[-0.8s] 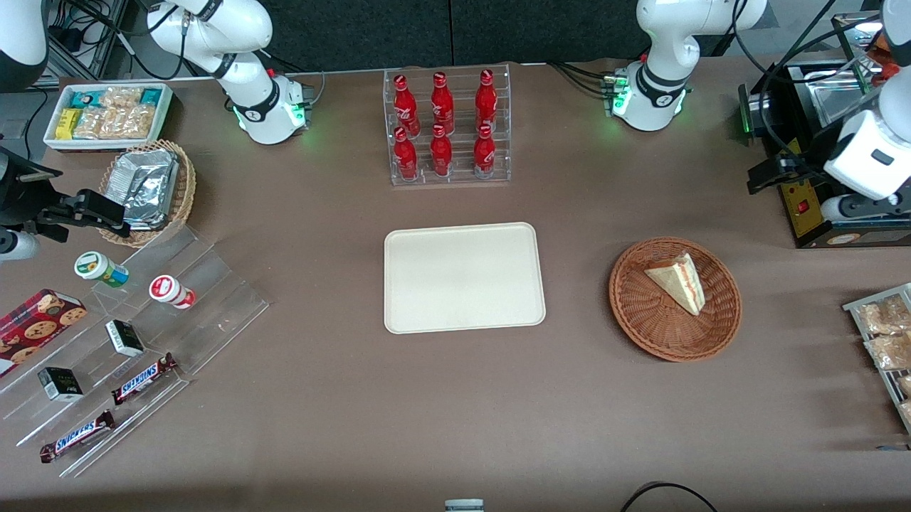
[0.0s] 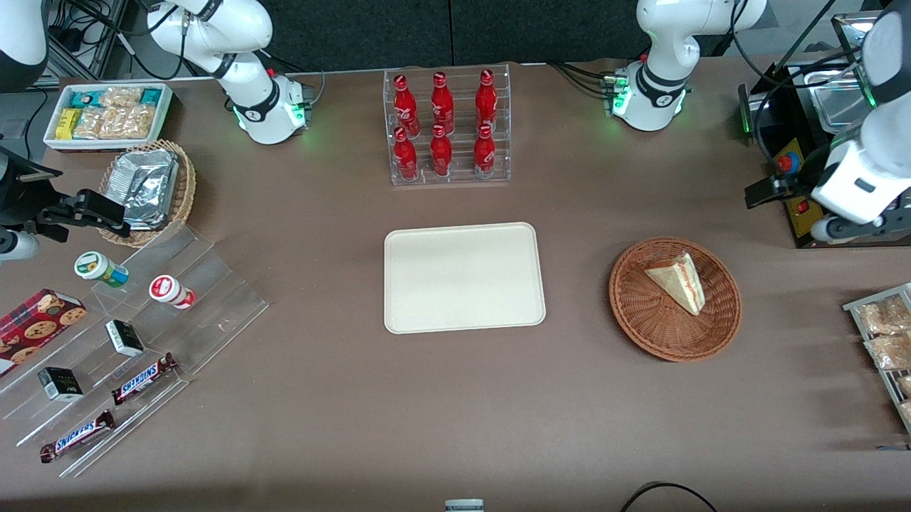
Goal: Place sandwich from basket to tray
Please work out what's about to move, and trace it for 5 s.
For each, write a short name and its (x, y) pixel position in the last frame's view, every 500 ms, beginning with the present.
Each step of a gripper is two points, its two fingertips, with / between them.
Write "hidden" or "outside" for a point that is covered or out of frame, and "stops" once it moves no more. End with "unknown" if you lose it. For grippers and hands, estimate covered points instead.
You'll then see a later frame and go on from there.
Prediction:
triangular sandwich: (680, 282) (680, 282) (680, 282) (680, 282) (680, 282) (680, 282) (680, 282) (678, 280) (663, 277) (616, 274) (545, 274)
gripper: (750, 203)/(804, 194) (721, 236)/(766, 220) (704, 254)/(742, 233) (684, 271)/(717, 248) (679, 279)/(707, 253) (677, 286)/(704, 259) (671, 283)/(697, 257) (674, 274)/(686, 262) (665, 262)/(671, 257) (617, 253)/(623, 250) (543, 253)/(549, 251)

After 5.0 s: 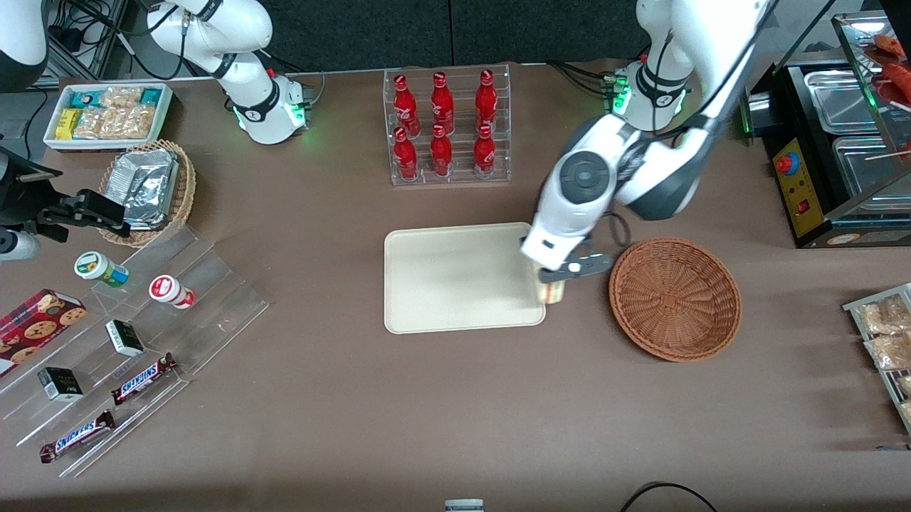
triangular sandwich: (549, 274) (497, 273) (479, 276) (467, 278) stops
gripper: (548, 252)/(555, 251) (494, 250)/(500, 249) (470, 253)/(476, 252) (468, 266)/(474, 265) (463, 266)/(469, 264) (452, 267)/(480, 262) (448, 269)/(485, 260) (476, 292)/(514, 277) (524, 311)/(562, 292) (575, 303)/(617, 287) (673, 264)/(722, 257)

